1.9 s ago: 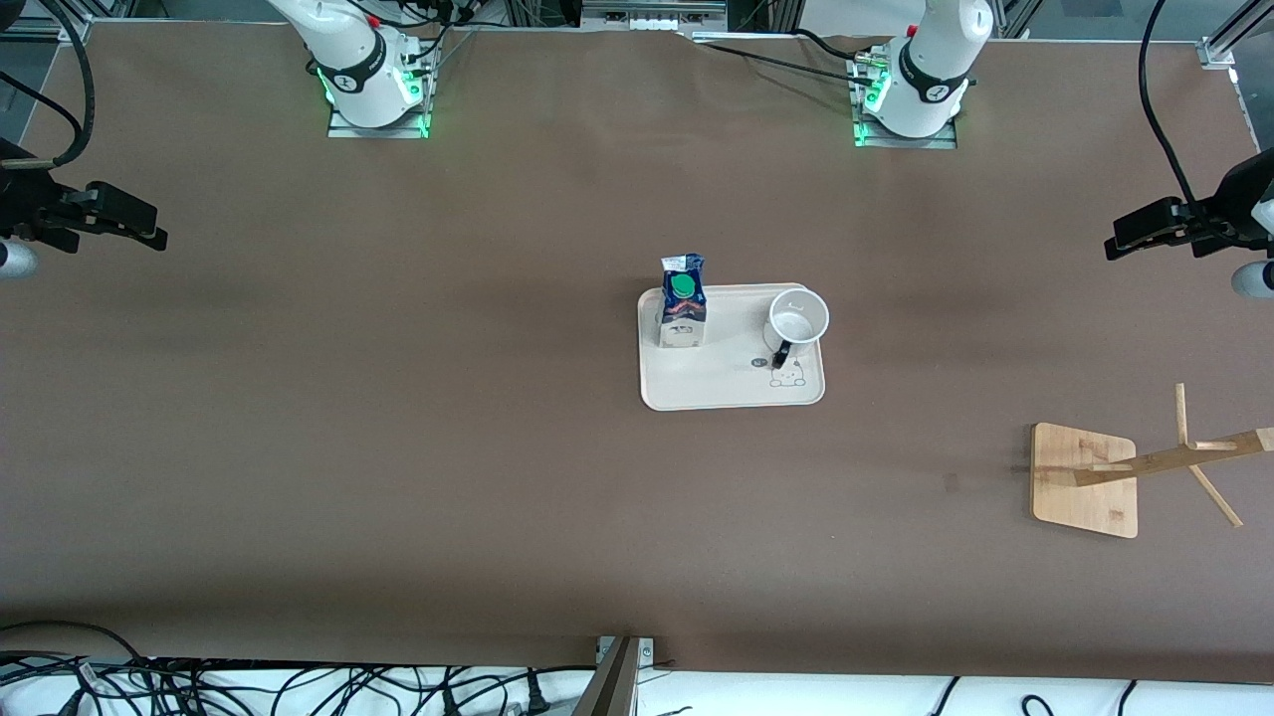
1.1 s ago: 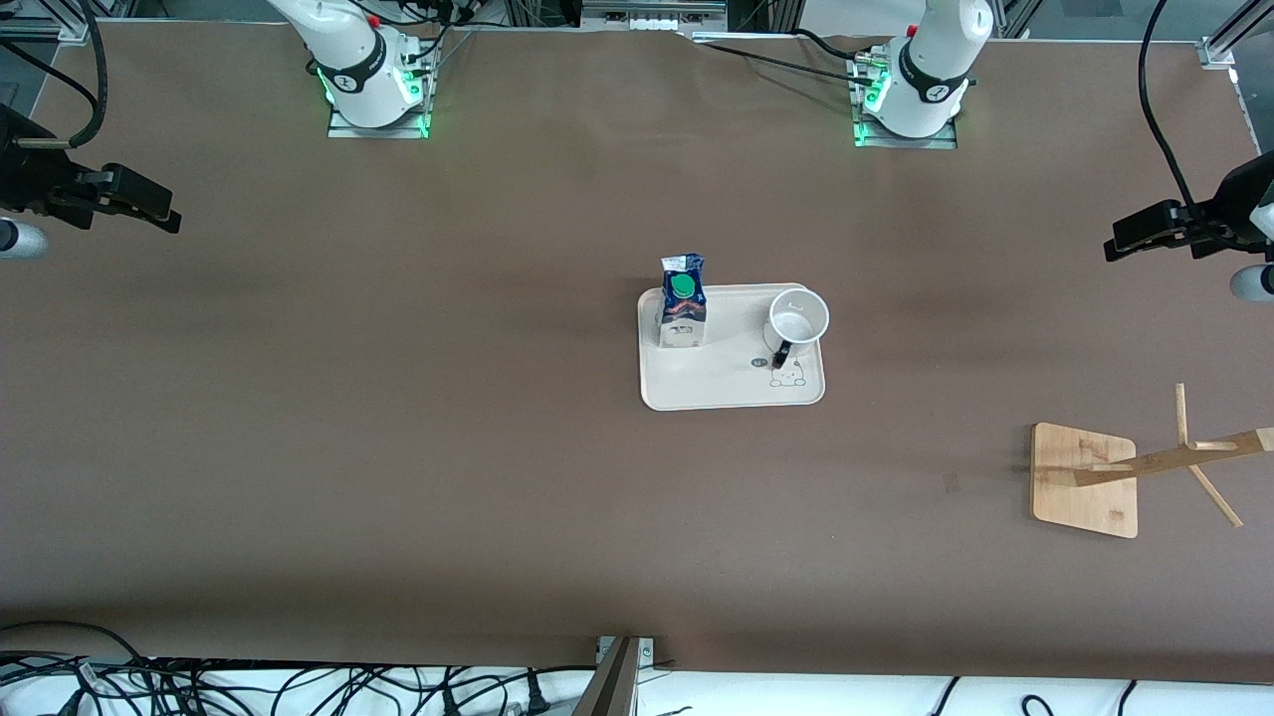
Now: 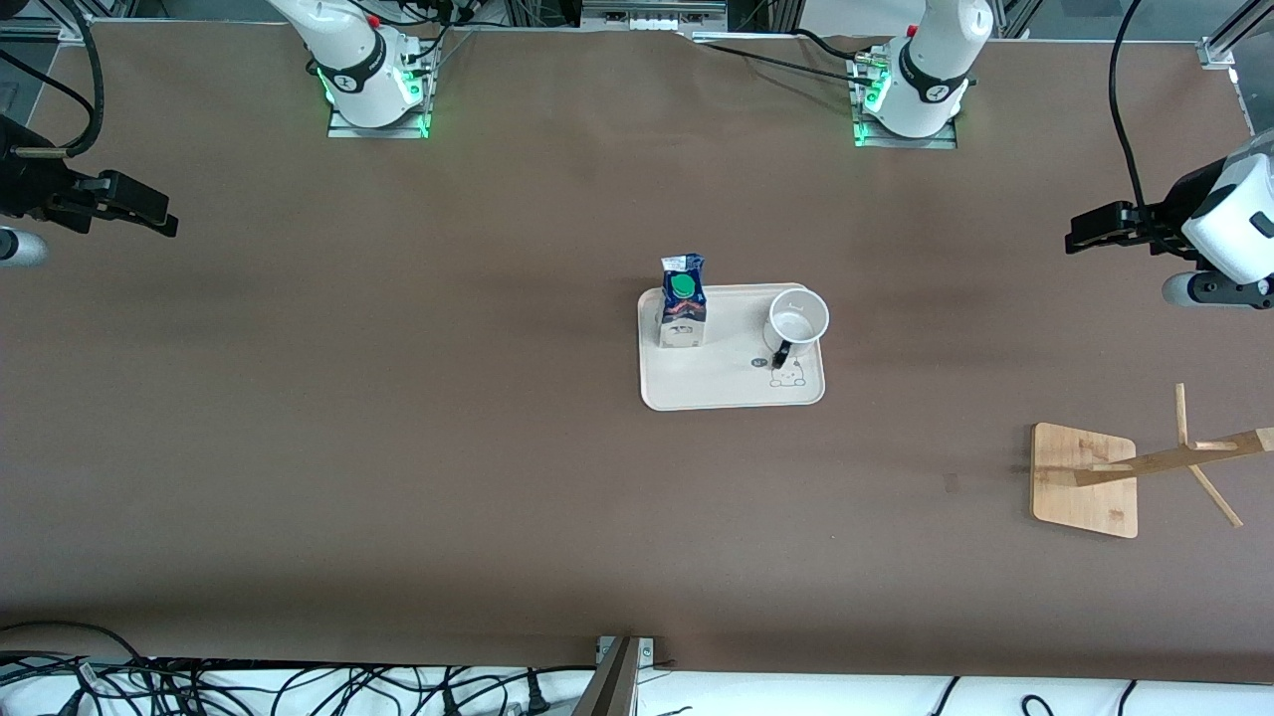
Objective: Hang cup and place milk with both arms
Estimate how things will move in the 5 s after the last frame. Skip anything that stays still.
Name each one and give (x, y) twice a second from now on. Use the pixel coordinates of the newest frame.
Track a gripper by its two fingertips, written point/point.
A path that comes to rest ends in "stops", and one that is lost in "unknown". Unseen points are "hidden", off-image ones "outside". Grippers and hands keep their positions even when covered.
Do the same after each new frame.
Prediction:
robot's left gripper: (1070, 244)/(1146, 246) (1063, 238)/(1139, 240) (1032, 242)/(1105, 246) (1015, 255)/(1086, 259) (987, 264)/(1055, 270) (940, 274)/(1005, 279) (901, 281)/(962, 286) (858, 287)/(916, 291) (837, 302)/(893, 307) (820, 311)/(874, 315) (806, 316)/(858, 321)

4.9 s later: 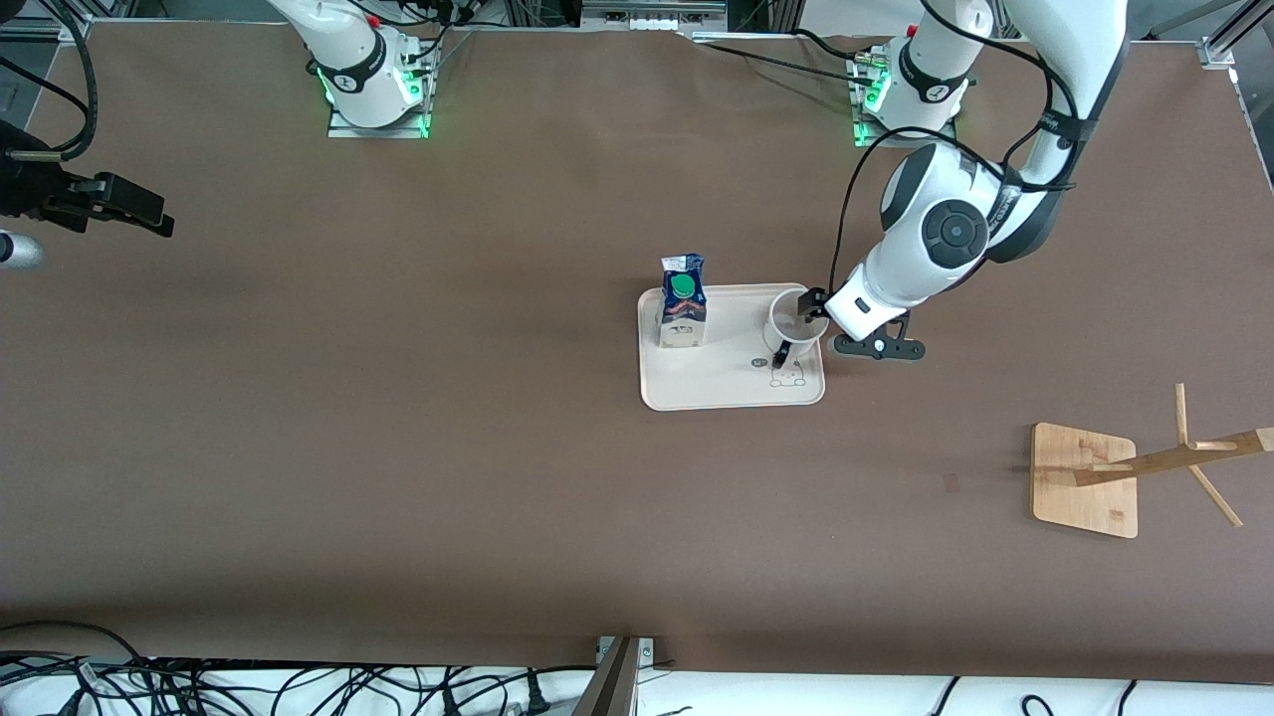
white smiley mug: (796, 322) (796, 322) (796, 322) (796, 322) (796, 322) (798, 322) (805, 319) (834, 313) (919, 317) (1034, 329) (1058, 375)
robot's left gripper: (810, 315)/(862, 320) (790, 313)/(842, 321) (794, 312)/(846, 325) (797, 319)/(847, 335) (794, 322)/(843, 338) (811, 326)/(826, 331) (824, 323)/(827, 324) (847, 318)/(850, 319) (948, 321)/(951, 322) (1066, 336)/(1070, 337) (1090, 380)/(1093, 381)
robot's right gripper: (88, 224)/(167, 229) (88, 224)/(167, 229) (87, 224)/(166, 229) (87, 224)/(166, 228) (88, 224)/(166, 228) (88, 224)/(166, 228) (86, 223)/(164, 228) (128, 220)/(200, 220) (281, 249)/(345, 232) (523, 303)/(587, 294) (633, 271)/(695, 263)

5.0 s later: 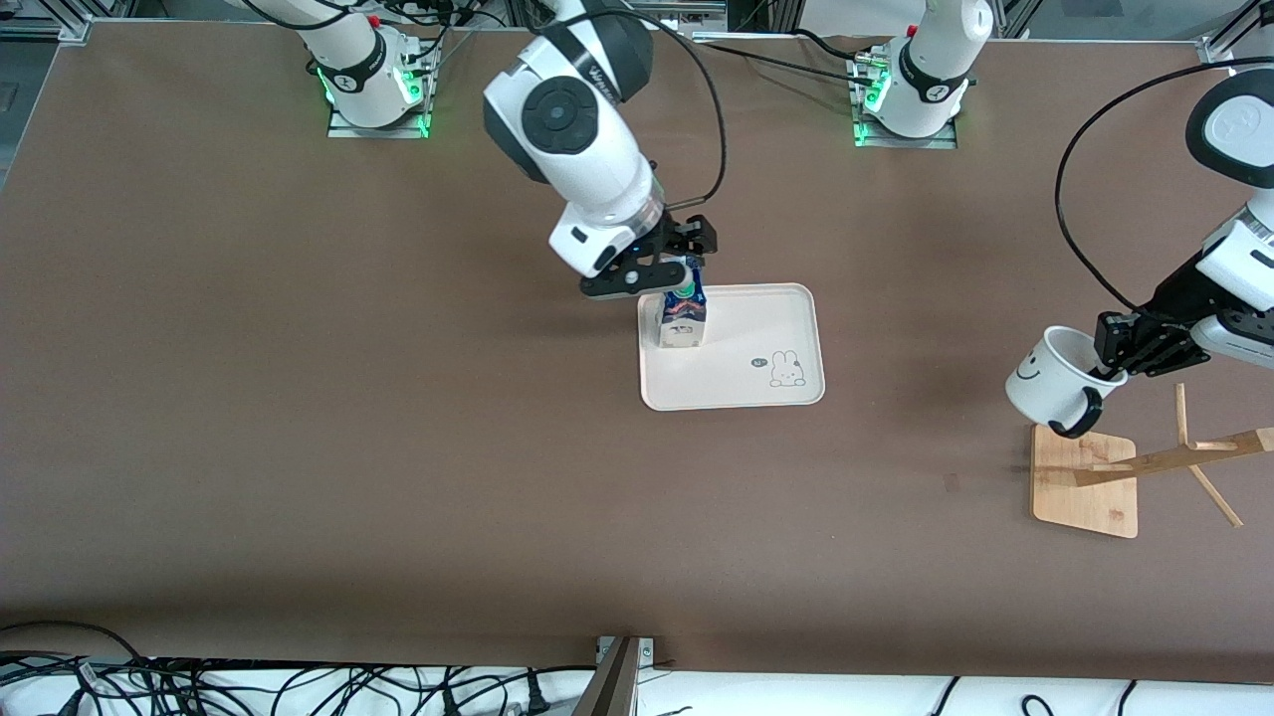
blue and white milk carton: (683, 300) (683, 300) (685, 303) (687, 306) (526, 321) (380, 336) (309, 344) stops
white smiley mug: (1059, 378) (1090, 388) (1108, 388) (1126, 388) (1135, 399) (1143, 410) (1150, 413) (1156, 407) (1162, 422) (1172, 468) (1168, 461)
robot's left gripper: (1090, 382)/(1093, 383) (1115, 394)/(1118, 395) (1131, 397)/(1134, 398) (1144, 389)/(1146, 390) (1144, 398)/(1146, 399) (1166, 416)/(1168, 417) (1164, 416)/(1167, 417) (1172, 408)/(1174, 409) (1177, 409)/(1183, 412) (1164, 394)/(1203, 415) (1147, 357)/(1187, 375)
robot's right gripper: (636, 270)/(698, 262) (652, 288)/(710, 278) (656, 298)/(702, 290) (680, 289)/(701, 287) (541, 264)/(565, 265) (319, 338)/(339, 339) (283, 337)/(297, 336) (288, 339)/(296, 338) (275, 346)/(305, 340) (256, 352)/(306, 340) (178, 322)/(243, 310)

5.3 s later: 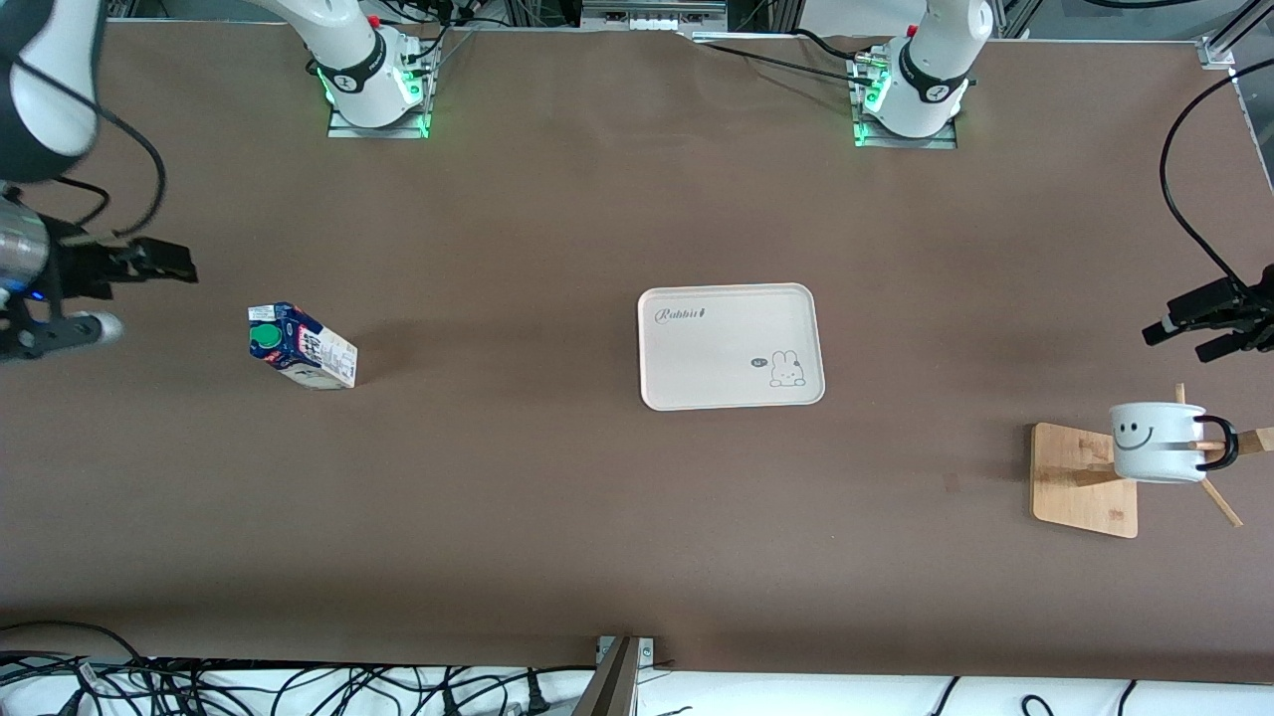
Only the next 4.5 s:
robot's left gripper: (1146, 339)/(1195, 355) (1113, 288)/(1179, 305) (1086, 262)/(1156, 280) (1069, 278)/(1147, 276) (1077, 262)/(1157, 260) (1082, 248)/(1164, 264) (1084, 244)/(1166, 254) (1062, 221)/(1145, 229) stops
robot's right gripper: (113, 289)/(190, 274) (61, 273)/(144, 258) (74, 246)/(152, 242) (35, 212)/(118, 211) (37, 223)/(119, 222) stops

